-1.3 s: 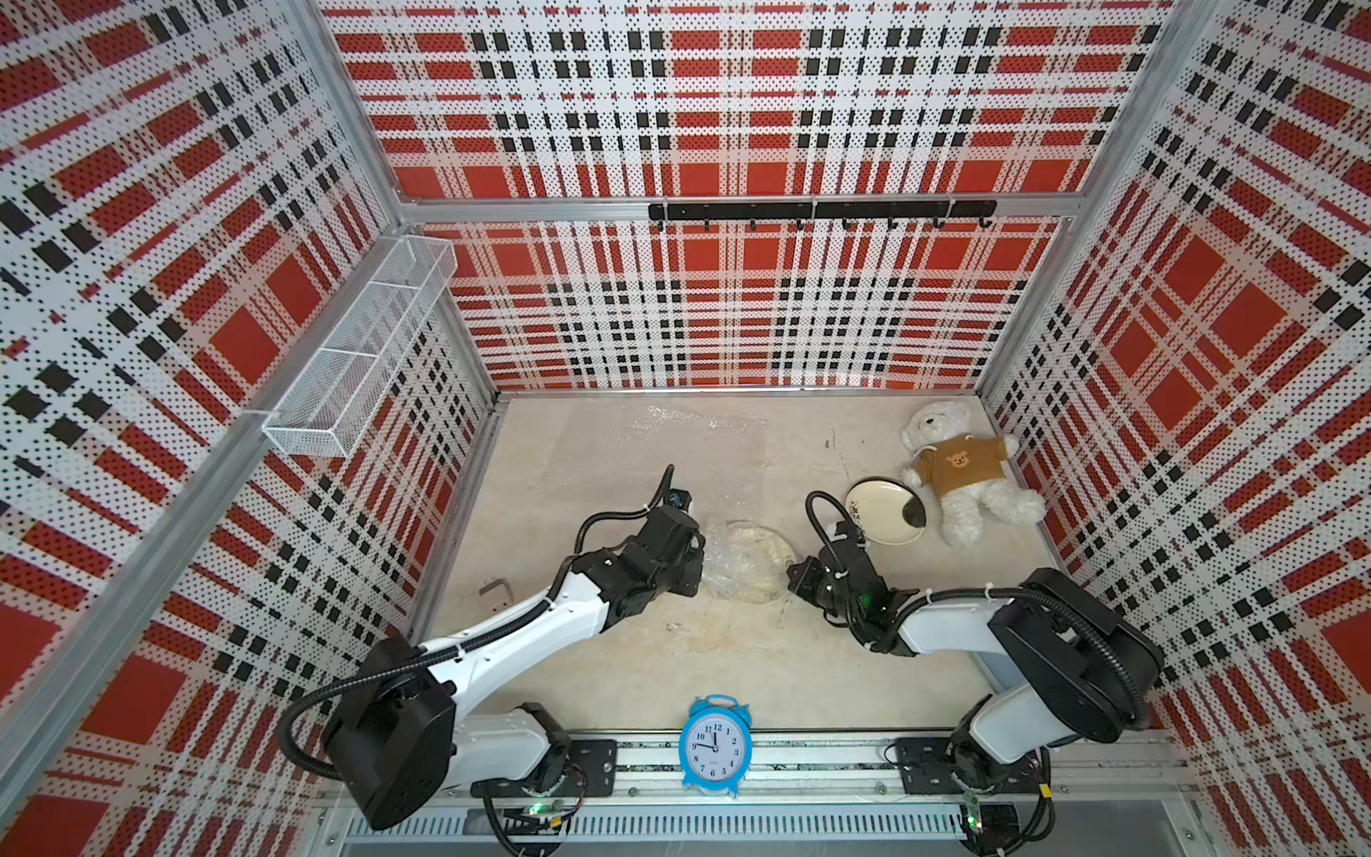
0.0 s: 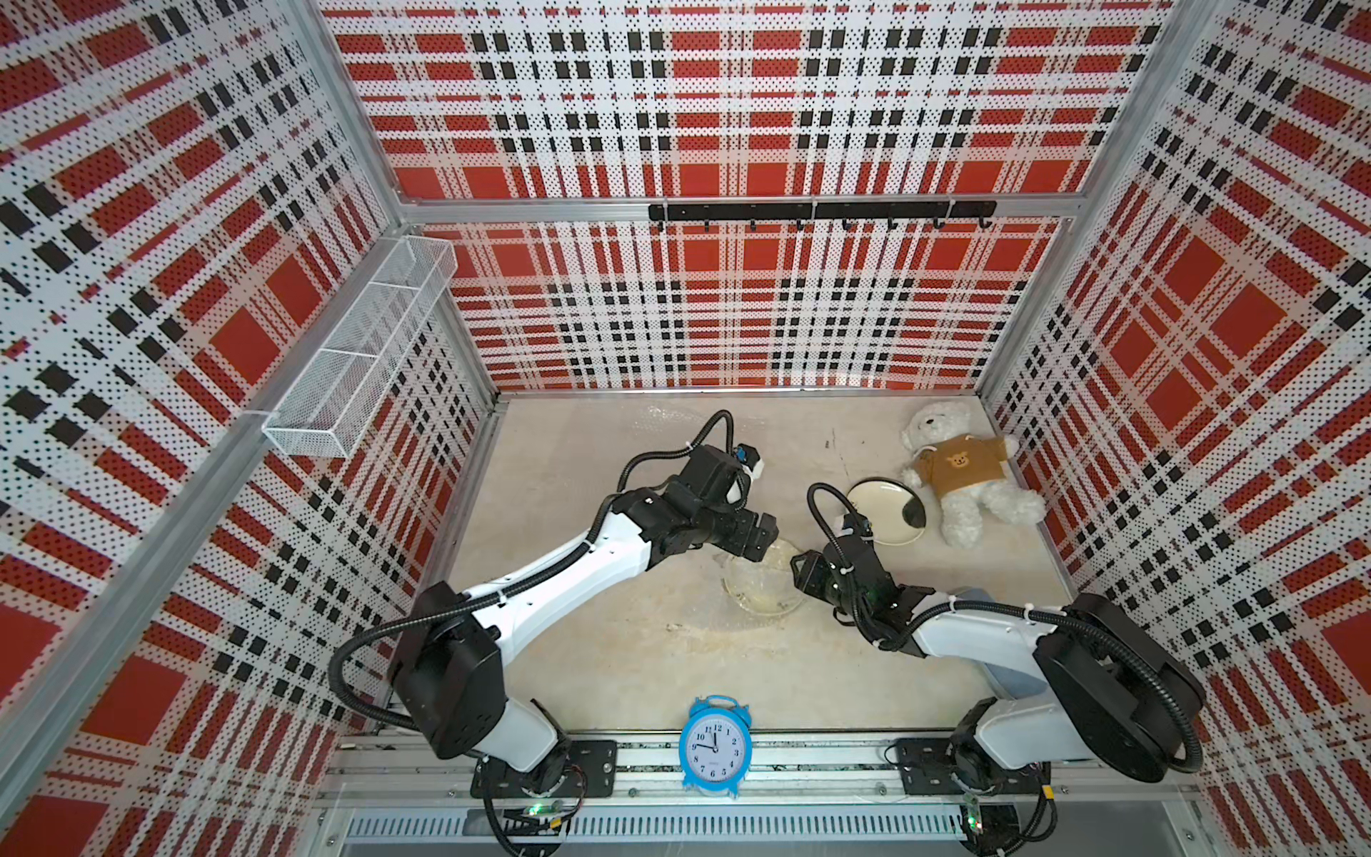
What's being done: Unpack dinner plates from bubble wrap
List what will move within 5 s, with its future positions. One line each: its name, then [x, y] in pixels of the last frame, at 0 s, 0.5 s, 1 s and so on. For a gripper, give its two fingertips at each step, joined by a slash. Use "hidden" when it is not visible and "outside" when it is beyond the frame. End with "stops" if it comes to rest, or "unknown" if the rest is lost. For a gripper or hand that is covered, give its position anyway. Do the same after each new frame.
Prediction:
robot's left gripper: [730, 514]/[775, 534] [706, 582]/[745, 596] [682, 587]/[721, 596] [686, 558]/[726, 569] [673, 566]/[713, 576] [666, 572]/[706, 579] [667, 573]/[707, 580] [669, 573]/[709, 579] [668, 575]/[708, 581] [673, 557]/[714, 566] [703, 524]/[744, 538]
robot's right gripper: [793, 559]/[814, 568] [792, 564]/[813, 572] [790, 566]/[811, 574] [789, 541]/[817, 550] [773, 563]/[803, 556] [754, 595]/[782, 581] [761, 584]/[768, 581] [794, 545]/[795, 545] [857, 558]/[861, 559] [871, 549]/[896, 558] [827, 535]/[852, 542]

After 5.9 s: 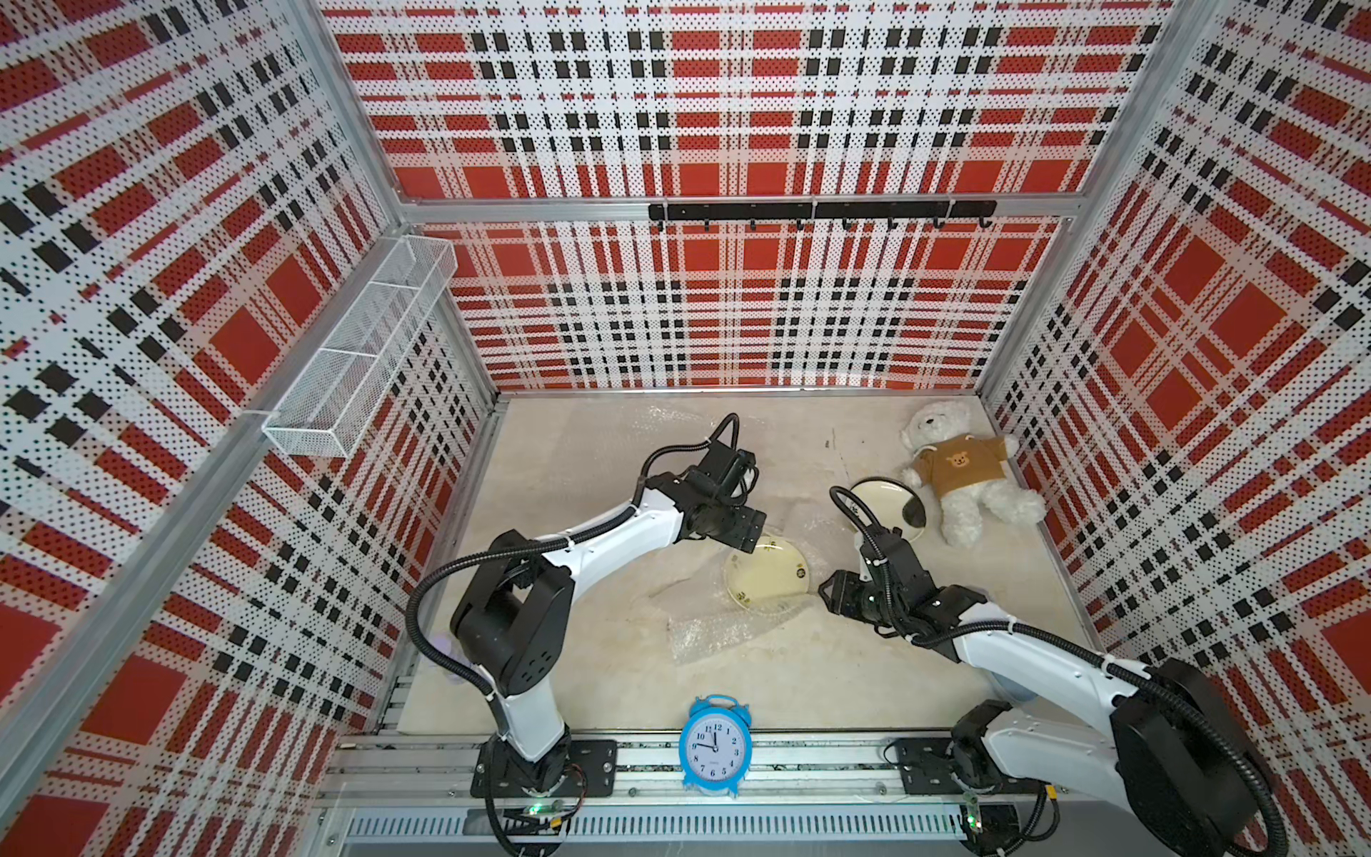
robot's left gripper: [721, 519]/[761, 535] [738, 521]/[775, 543] [731, 540]/[767, 567] [718, 555]/[756, 584] [710, 556]/[741, 581] [724, 566]/[747, 584] [729, 555]/[731, 557] [712, 514]/[714, 515] [676, 493]/[694, 501] [680, 484]/[719, 500] [657, 565]/[708, 592]
robot's right gripper: [820, 589]/[842, 596] [832, 612]/[855, 619] [828, 591]/[851, 598] [826, 571]/[849, 579] [819, 562]/[842, 569] [817, 560]/[839, 566] [817, 560]/[840, 567] [819, 561]/[842, 568] [828, 581]/[850, 588] [827, 569]/[850, 575] [818, 565]/[840, 571]

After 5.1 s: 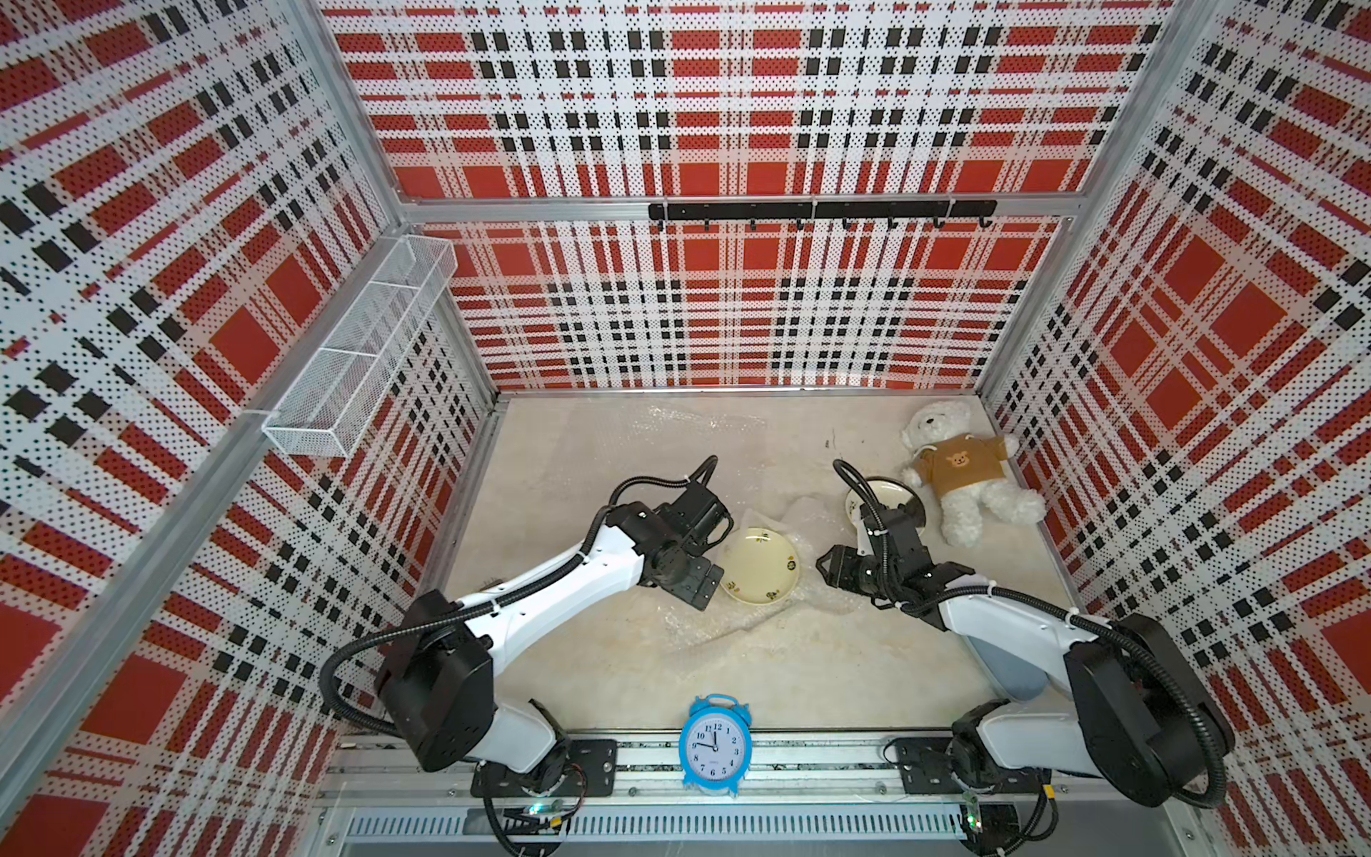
robot's left gripper: [654, 562]/[704, 590] [663, 572]/[689, 592] [667, 562]/[674, 568] [653, 548]/[661, 552] [650, 548]/[658, 552] [662, 550]/[671, 554] [666, 543]/[676, 546] [667, 544]/[676, 546] [656, 539]/[662, 540] [648, 536]/[654, 536] [623, 532]/[657, 533]
robot's right gripper: [816, 564]/[838, 570] [814, 566]/[836, 573] [816, 588]/[838, 594] [811, 583]/[832, 588] [819, 590]/[843, 595] [788, 557]/[818, 568] [744, 615]/[775, 630] [707, 629]/[728, 641] [730, 632]/[731, 633] [758, 631]/[758, 631] [756, 628]/[771, 631]

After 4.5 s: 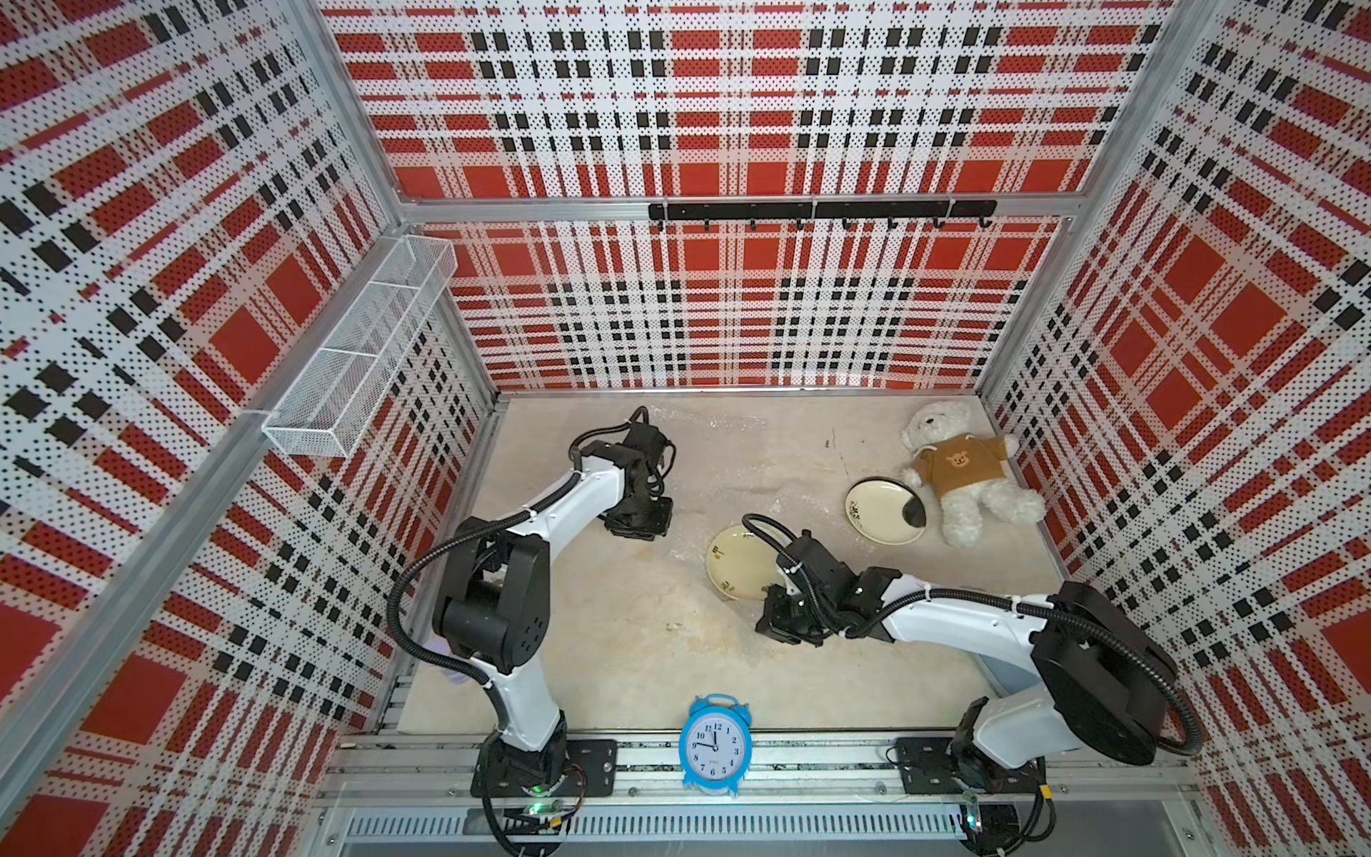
robot's left gripper: [648, 536]/[654, 537] [625, 533]/[659, 534] [605, 505]/[643, 504] [669, 519]/[720, 527] [698, 539]/[746, 547] [687, 544]/[733, 546] [675, 536]/[720, 534] [670, 529]/[715, 523] [677, 560]/[722, 552] [667, 571]/[709, 559] [660, 547]/[704, 539]
robot's right gripper: [756, 629]/[757, 630] [757, 630]/[769, 633] [783, 596]/[813, 599] [790, 550]/[821, 559] [778, 543]/[817, 553] [753, 487]/[786, 496] [771, 475]/[802, 487] [785, 481]/[816, 492] [800, 547]/[832, 559] [810, 560]/[842, 572] [814, 541]/[848, 551]

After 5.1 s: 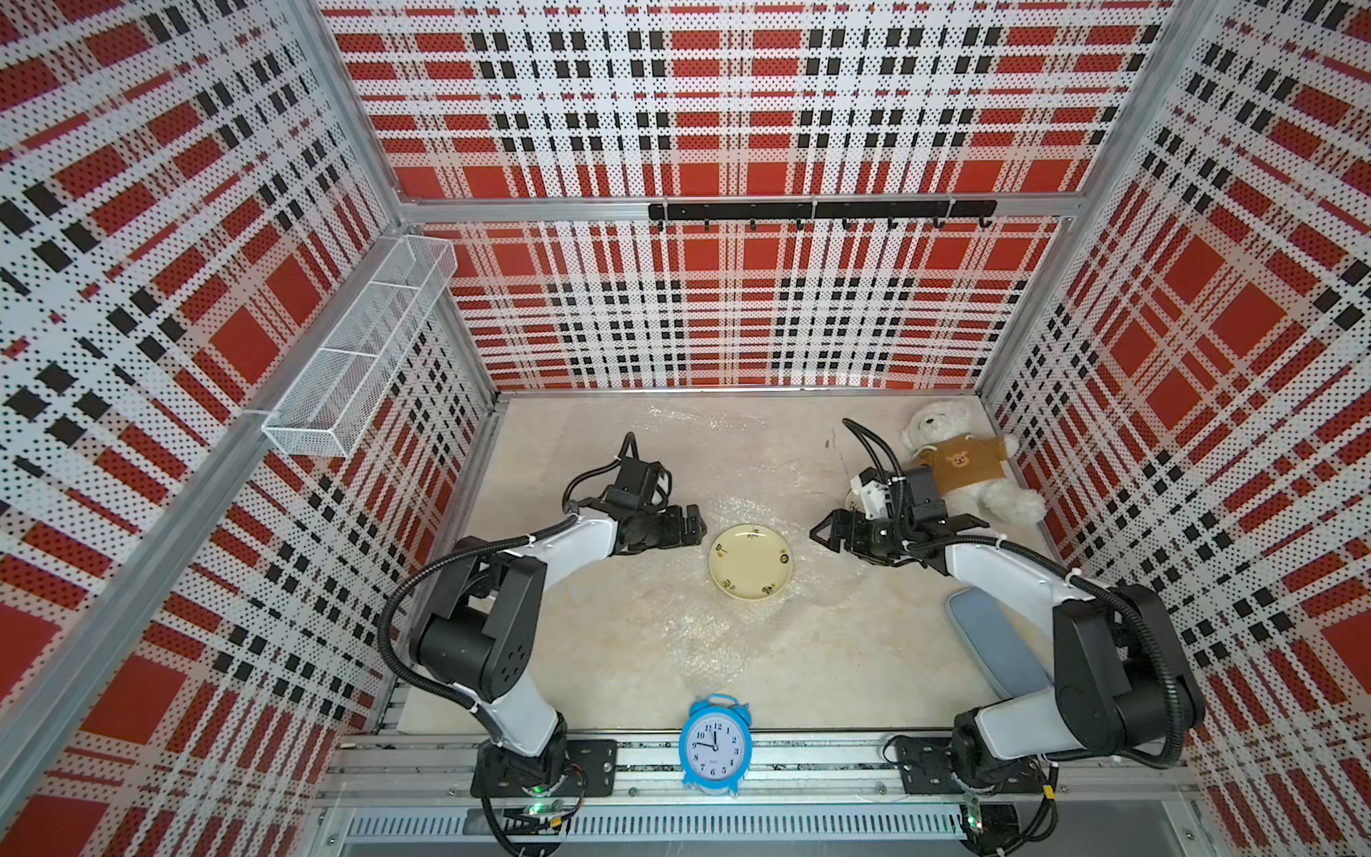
cream patterned dinner plate: [748, 561] [748, 561] [748, 561] [747, 562] [747, 551] [788, 530] [856, 510] [874, 517] [880, 515] stops
robot's left gripper: [660, 537]/[705, 530] [662, 517]/[708, 511] [662, 518]/[708, 512] [662, 521]/[708, 515] [662, 524]/[708, 518] [649, 520]/[695, 512] [650, 522]/[695, 514] [650, 526]/[695, 518] [649, 526]/[695, 518] [647, 527]/[693, 518] [606, 561]/[652, 538]
robot's right gripper: [810, 536]/[842, 546] [780, 550]/[803, 558] [773, 559]/[788, 564] [778, 563]/[782, 565] [782, 557]/[783, 557] [811, 526]/[812, 527] [893, 520]/[894, 521] [909, 538]/[910, 540] [905, 537]/[911, 545] [919, 520]/[929, 532] [876, 508]/[910, 532]

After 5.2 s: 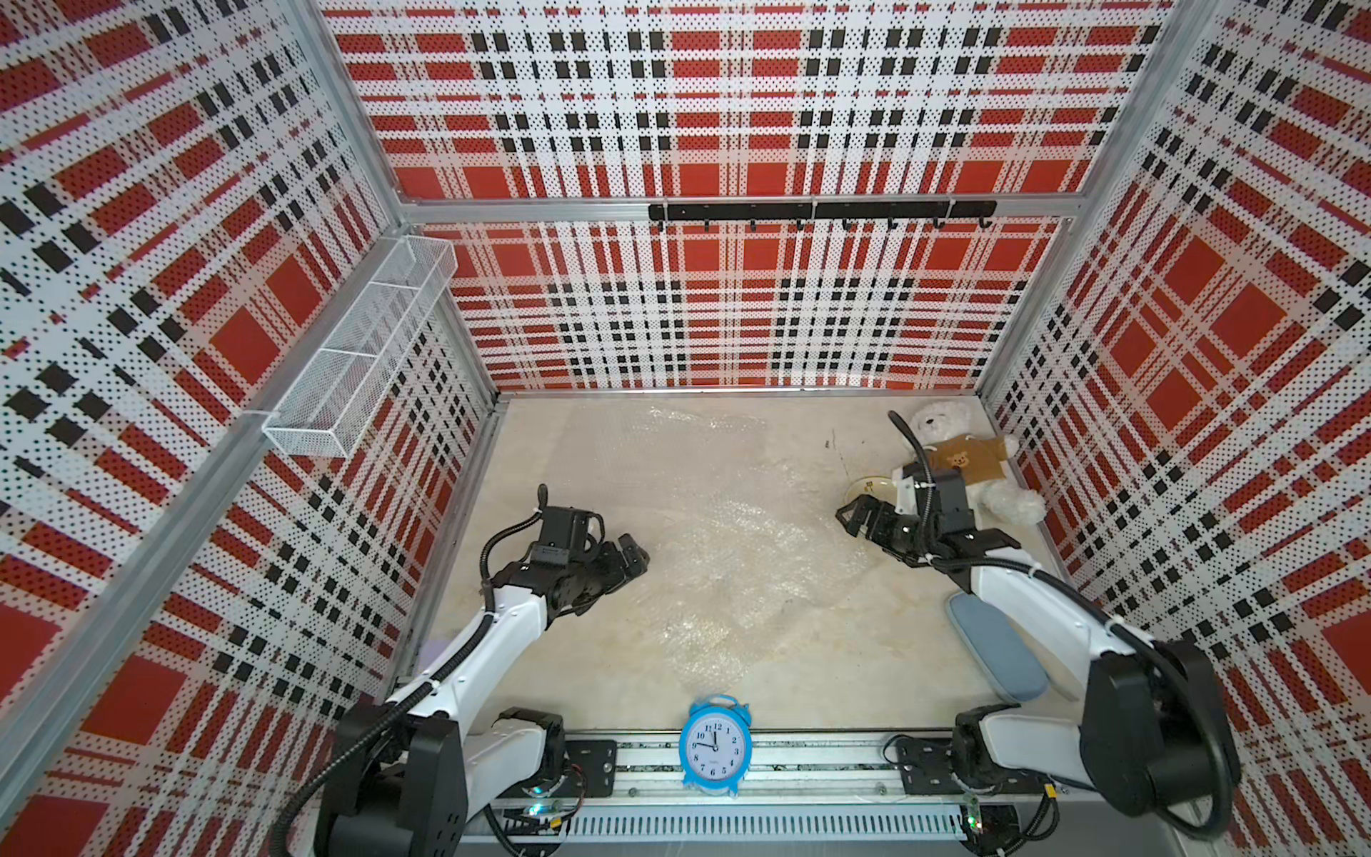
clear bubble wrap sheet: [743, 578] [741, 577] [738, 575] [735, 564] [736, 536] [737, 508] [730, 490] [720, 478] stops
robot's left gripper: [606, 587]/[648, 558] [641, 617]/[682, 592] [656, 612]/[691, 591] [670, 575]/[672, 574] [692, 472]/[694, 472] [719, 425]/[721, 425] [701, 390]/[702, 390] [672, 389]/[674, 389] [662, 411]/[663, 411] stops
robot's right gripper: [837, 514]/[875, 534] [782, 533]/[821, 547] [771, 530]/[808, 544] [771, 531]/[808, 545] [775, 535]/[810, 550] [774, 535]/[810, 551] [792, 463]/[828, 480] [784, 463]/[818, 480] [778, 444]/[814, 458] [776, 463]/[800, 471] [770, 463]/[783, 467]

